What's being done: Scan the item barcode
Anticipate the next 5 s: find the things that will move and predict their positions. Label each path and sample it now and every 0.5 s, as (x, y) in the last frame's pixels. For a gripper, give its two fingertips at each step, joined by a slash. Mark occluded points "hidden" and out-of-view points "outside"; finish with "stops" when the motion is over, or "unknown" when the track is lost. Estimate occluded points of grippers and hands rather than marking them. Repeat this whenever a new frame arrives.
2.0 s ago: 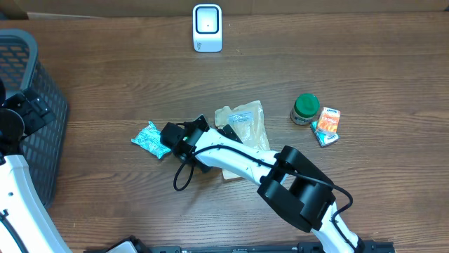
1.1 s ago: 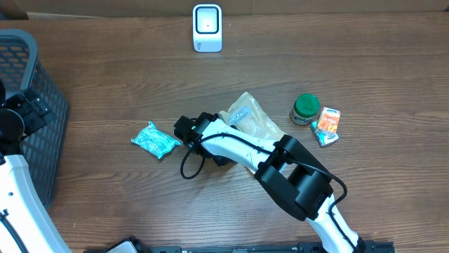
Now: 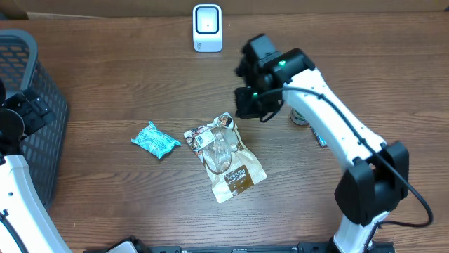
beige and brown snack pouch: (225, 157) (225, 157) (225, 157) (214, 162) (207, 157) (214, 155) (251, 146) (255, 153) (250, 154) (265, 148) (263, 144)
robot's right gripper: (242, 118)/(242, 118) (236, 133)/(259, 129) (233, 148)/(251, 143) (219, 152)/(229, 151) (214, 147)/(214, 147) (221, 144)/(221, 144) (249, 134)/(249, 134) (250, 136)/(250, 136) (247, 137)/(247, 137) (266, 132)/(266, 132) (268, 130)/(268, 130)

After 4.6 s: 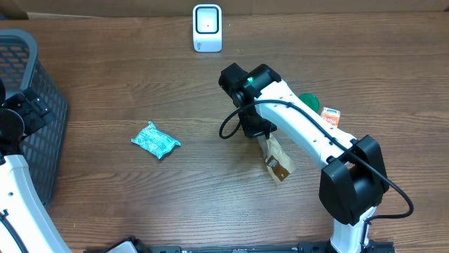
beige and brown snack pouch: (269, 146) (262, 143) (254, 140) (247, 133) (243, 115) (238, 96) (235, 74) (232, 51) (229, 28) (233, 26) hidden
robot's right gripper: (268, 131)/(268, 131) (263, 130)/(266, 129) (269, 134)/(269, 134) (231, 120)/(232, 120) (232, 81)/(232, 81) (238, 77)/(238, 77) (227, 53)/(227, 53) outside (222, 10)/(223, 9) (223, 12)/(223, 11) (223, 23)/(223, 23)

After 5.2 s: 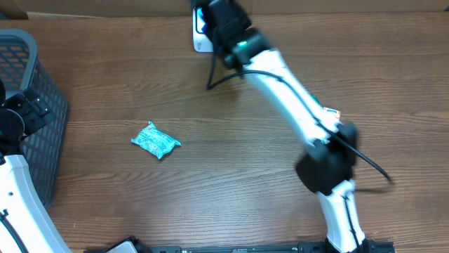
beige and brown snack pouch: hidden hidden (352, 101) (341, 118) (349, 118) (363, 116) stops
light teal wipes packet: (155, 140) (155, 140) (155, 140) (155, 140) (155, 140) (155, 140) (155, 140) (155, 140) (154, 141) (154, 141) (186, 136)
small orange tissue pack: (328, 121) (328, 121) (327, 120) (324, 118) (328, 115) (333, 115) hidden (337, 117) stops
robot's right gripper: (228, 15)/(228, 15) (311, 47)/(311, 47) (365, 81)/(365, 81) (346, 88)/(358, 97) (364, 59)/(389, 74) (291, 58)/(320, 65) (197, 115)/(216, 113) (174, 149)/(191, 151) (165, 145)/(181, 146) (171, 150)/(178, 150) (185, 149)/(185, 149)

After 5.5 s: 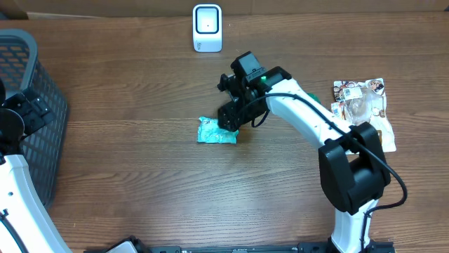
light teal wipes packet: (217, 131) (217, 131) (217, 131) (215, 133) (229, 99) (243, 88) hidden hidden hidden hidden (213, 6)
robot's right gripper: (222, 128)/(238, 117) (227, 125)/(245, 126) (222, 131)/(233, 134) (226, 132)/(227, 132) (243, 92)/(243, 92) (255, 91)/(255, 91) (267, 37)/(267, 37) outside outside (216, 9)/(216, 9) (216, 6)/(216, 6)

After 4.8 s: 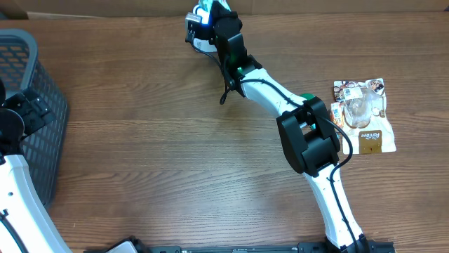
light teal wipes packet: (213, 6) (212, 6) (205, 2) (259, 7) (287, 36) (308, 71) (325, 99) stops
small orange tissue pack: (337, 117) (337, 117) (337, 117) (337, 117) (340, 120) (343, 124) (346, 128) stops
robot's right gripper: (216, 6)/(216, 6) (216, 5)/(216, 5) outside (268, 9)/(268, 9) (360, 66)/(360, 66) (351, 88)/(354, 90) (342, 98)/(357, 104) (330, 81)/(362, 90) (332, 107)/(365, 109) (334, 100)/(374, 100) (326, 117)/(365, 114)

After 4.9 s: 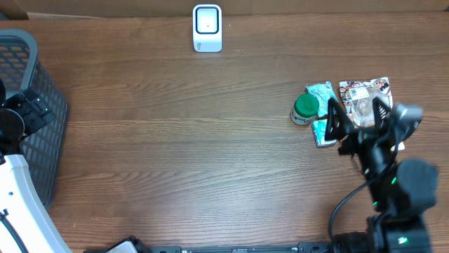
robot's left gripper: outside/(33, 110) outside/(33, 110) outside/(33, 110) outside/(33, 110) outside/(33, 110) outside/(54, 119) (31, 176)/(84, 153) (78, 143)/(123, 136) (99, 148)/(139, 143) (107, 151)/(145, 147) (107, 151)/(145, 147)
robot's right gripper: (329, 106)/(369, 103) (319, 139)/(355, 134) (311, 145)/(345, 141) stops

